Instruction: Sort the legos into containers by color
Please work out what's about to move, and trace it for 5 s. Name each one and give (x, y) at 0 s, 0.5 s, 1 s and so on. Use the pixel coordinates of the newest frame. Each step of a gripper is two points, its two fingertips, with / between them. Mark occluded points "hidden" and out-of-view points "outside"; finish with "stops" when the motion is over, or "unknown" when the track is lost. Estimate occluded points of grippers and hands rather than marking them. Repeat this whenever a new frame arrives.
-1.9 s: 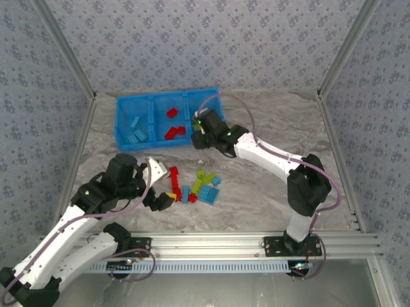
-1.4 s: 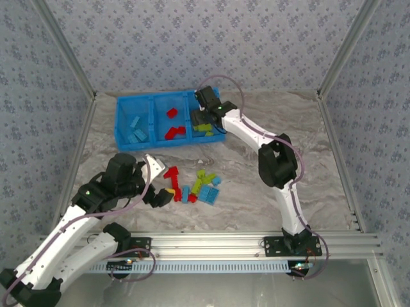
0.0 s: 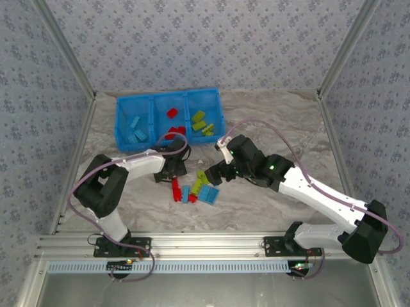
robot's left gripper: (162, 176)/(179, 171) (165, 170)/(178, 165) (161, 116)/(173, 110) (162, 113)/(178, 108) (171, 152)/(188, 161) (175, 168)/(191, 176) (211, 178)/(222, 187) (213, 177)/(220, 182) (210, 178)/(220, 186) (211, 184)/(219, 188) (213, 169)/(219, 172)
robot's right gripper: (209, 171)/(229, 159) (199, 183)/(217, 169) (205, 175)/(226, 163) (219, 172)/(242, 165) (211, 179)/(228, 176) (211, 179)/(228, 177) (256, 170)/(275, 176) (257, 175)/(276, 181) (254, 176)/(274, 182) (253, 176)/(272, 182) (238, 181)/(254, 185)

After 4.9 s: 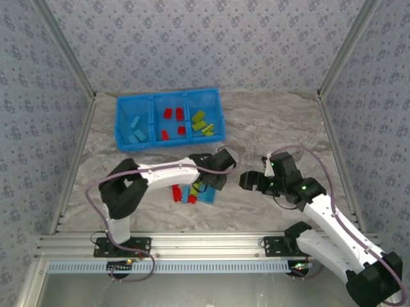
small green brick: hidden (200, 172) (200, 172) hidden hidden hidden hidden hidden hidden hidden (200, 129)
robot's left gripper: (214, 178)/(220, 181) (157, 125)/(164, 124) (132, 118)/(141, 115) (169, 134)/(180, 136) (170, 173)/(182, 180) (159, 175)/(181, 187) (173, 176)/(193, 190) (153, 178)/(176, 175) (161, 185)/(181, 180) (176, 184)/(181, 182) (173, 142)/(177, 141)
robot's right gripper: (241, 181)/(258, 185) (236, 180)/(252, 183) (238, 179)/(255, 182) (217, 178)/(235, 177) (194, 173)/(208, 169) (193, 170)/(199, 167) (200, 121)/(207, 120) (193, 113)/(204, 111) (209, 129)/(227, 124) (213, 178)/(228, 170) (213, 179)/(229, 172)

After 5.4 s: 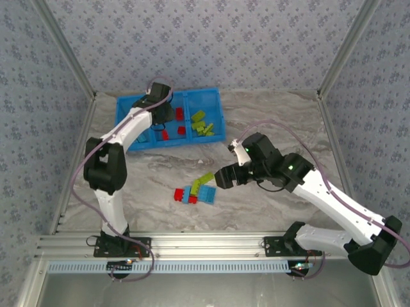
green rectangular brick: (206, 178) (206, 178) (206, 178) (207, 178) (219, 177) (233, 174) hidden hidden (210, 111) stops
red brick: (179, 194) (179, 194) (179, 194) hidden (179, 194) (179, 194) (179, 194) (179, 194) (179, 194) (174, 194) (170, 194)
robot's left gripper: (164, 117)/(168, 115) (165, 117)/(174, 115) (174, 146)/(187, 156) (174, 163)/(187, 187) (173, 168)/(184, 192) (176, 173)/(184, 200) (174, 169)/(184, 195) (174, 169)/(184, 194) (172, 156)/(191, 168) (186, 176)/(200, 178) (195, 180)/(201, 180)
robot's right gripper: (217, 179)/(234, 172) (220, 178)/(239, 173) (207, 180)/(229, 184) (201, 172)/(219, 178) (214, 177)/(220, 180) (230, 152)/(237, 154) (205, 110)/(213, 110) (202, 107)/(213, 105) (214, 108)/(233, 104) (228, 181)/(248, 175) (224, 182)/(244, 177)

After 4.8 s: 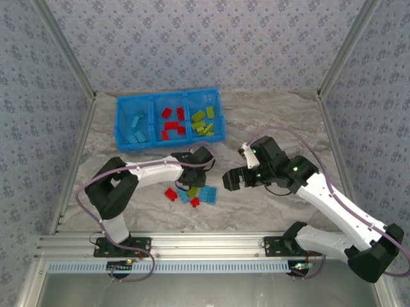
green rectangular brick: (193, 189) (196, 184) hidden hidden hidden (213, 111) stops
robot's left gripper: (193, 181)/(200, 181) (195, 178)/(200, 179) (202, 117)/(208, 117) (198, 96)/(209, 97) (193, 130)/(205, 131) (176, 191)/(188, 188) (181, 199)/(191, 194) (184, 192)/(189, 189) (134, 130)/(138, 127) (132, 120)/(138, 115) (135, 121)/(143, 116)
robot's right gripper: (225, 182)/(246, 177) (223, 181)/(244, 177) (225, 178)/(246, 174) (226, 176)/(248, 174) (226, 175)/(248, 174) (226, 177)/(248, 176) (227, 177)/(249, 177) (220, 179)/(241, 178) (215, 179)/(235, 177) (218, 179)/(238, 177) (208, 184)/(229, 178)

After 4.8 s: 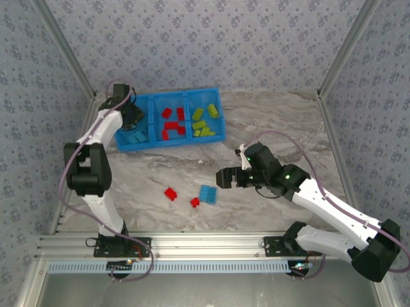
red brick: (170, 194) (170, 194) hidden hidden hidden hidden (174, 135) stops
blue rectangular brick: (212, 196) (212, 196) (212, 196) (212, 196) (212, 196) (212, 196) (212, 196) hidden hidden (236, 213) (236, 213)
robot's left gripper: (133, 121)/(139, 116) (129, 139)/(142, 137) (129, 169)/(147, 165) (146, 168)/(164, 169) (156, 166)/(171, 168) (146, 165)/(164, 164) (148, 166)/(166, 169) (160, 172)/(174, 181) (158, 173)/(173, 182) stops
robot's right gripper: (218, 178)/(238, 176) (180, 195)/(200, 183) (170, 197)/(180, 189) (180, 180)/(185, 177) (168, 130)/(173, 128) (166, 126)/(175, 121) (188, 146)/(199, 141) (194, 202)/(208, 191) (191, 203)/(199, 196) (191, 201)/(196, 197) (189, 161)/(195, 158)

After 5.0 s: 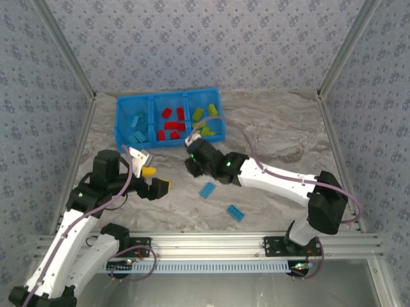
blue rectangular brick: (208, 190) (208, 190) (208, 190) (208, 190) (208, 190) hidden hidden hidden (149, 116) hidden (138, 132)
robot's left gripper: (156, 171)/(171, 182) (142, 166)/(161, 174) (141, 166)/(160, 173) (147, 168)/(165, 176) (178, 194)/(193, 208) (168, 202)/(186, 215) (162, 198)/(182, 209) (157, 191)/(179, 198) (112, 172)/(135, 164) (110, 174)/(134, 166) (148, 172)/(171, 170)
robot's right gripper: (189, 162)/(195, 159) (161, 119)/(166, 116) (161, 116)/(170, 109) (187, 132)/(200, 122) (206, 190)/(223, 174) (200, 197)/(213, 183) (204, 186)/(213, 178) (185, 116)/(196, 111) (135, 125)/(144, 117) (135, 128)/(147, 115) (169, 122)/(187, 111)

